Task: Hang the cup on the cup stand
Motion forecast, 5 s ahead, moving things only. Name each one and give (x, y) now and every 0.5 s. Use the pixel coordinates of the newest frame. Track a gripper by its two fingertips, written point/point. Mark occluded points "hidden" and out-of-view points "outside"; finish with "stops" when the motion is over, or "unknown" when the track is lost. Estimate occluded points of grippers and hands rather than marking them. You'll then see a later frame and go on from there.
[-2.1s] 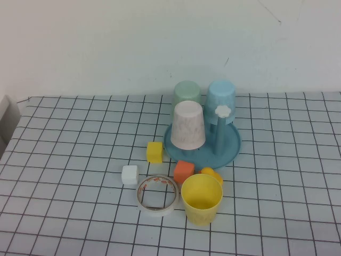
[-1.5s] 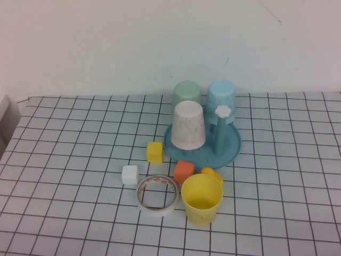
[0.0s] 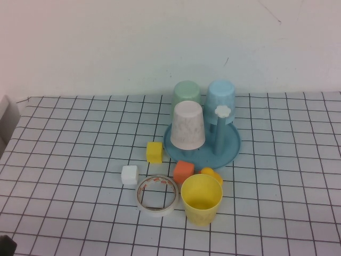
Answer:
yellow cup: (202, 199) (202, 199) (202, 199) (202, 199) (202, 199) (203, 187) (204, 168) (186, 157) (186, 108) (186, 91) (184, 85)
robot's left gripper: (8, 244)/(8, 244) (25, 192)/(25, 193) (84, 171)/(84, 171) (159, 165)/(160, 167) (176, 169)/(198, 187) (189, 186)/(194, 190) (193, 164)/(194, 164) (168, 135)/(169, 135) (171, 82)/(171, 83) (161, 62)/(161, 63) (161, 60)/(161, 61)
robot's right gripper: outside outside outside outside outside outside outside outside outside outside (286, 93)/(280, 132)

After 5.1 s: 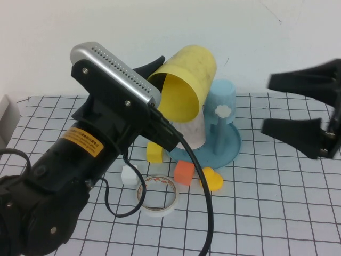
yellow cup: (184, 83) (184, 83) (182, 81) (180, 80) (181, 76) (193, 59) (220, 43) (225, 66) (230, 86) (225, 103) (221, 120)
robot's left gripper: (161, 60)/(161, 61) (161, 60)/(162, 61) (161, 60)/(162, 61) (160, 58)/(161, 58) (160, 57)/(161, 58) (141, 64)/(171, 84) (102, 147)/(103, 148) outside outside outside outside
robot's right gripper: (269, 85)/(264, 124) (239, 37)/(240, 81) (211, 50)/(215, 93) (175, 43)/(183, 85) (173, 46)/(180, 81) (187, 16)/(197, 41) (204, 26)/(224, 20) (205, 59)/(226, 50) (209, 80)/(230, 71) (202, 100)/(224, 87) (224, 58)/(232, 56)

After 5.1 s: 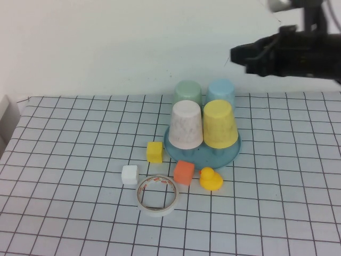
robot's right gripper: (235, 53)/(237, 52) outside outside outside outside outside outside stops

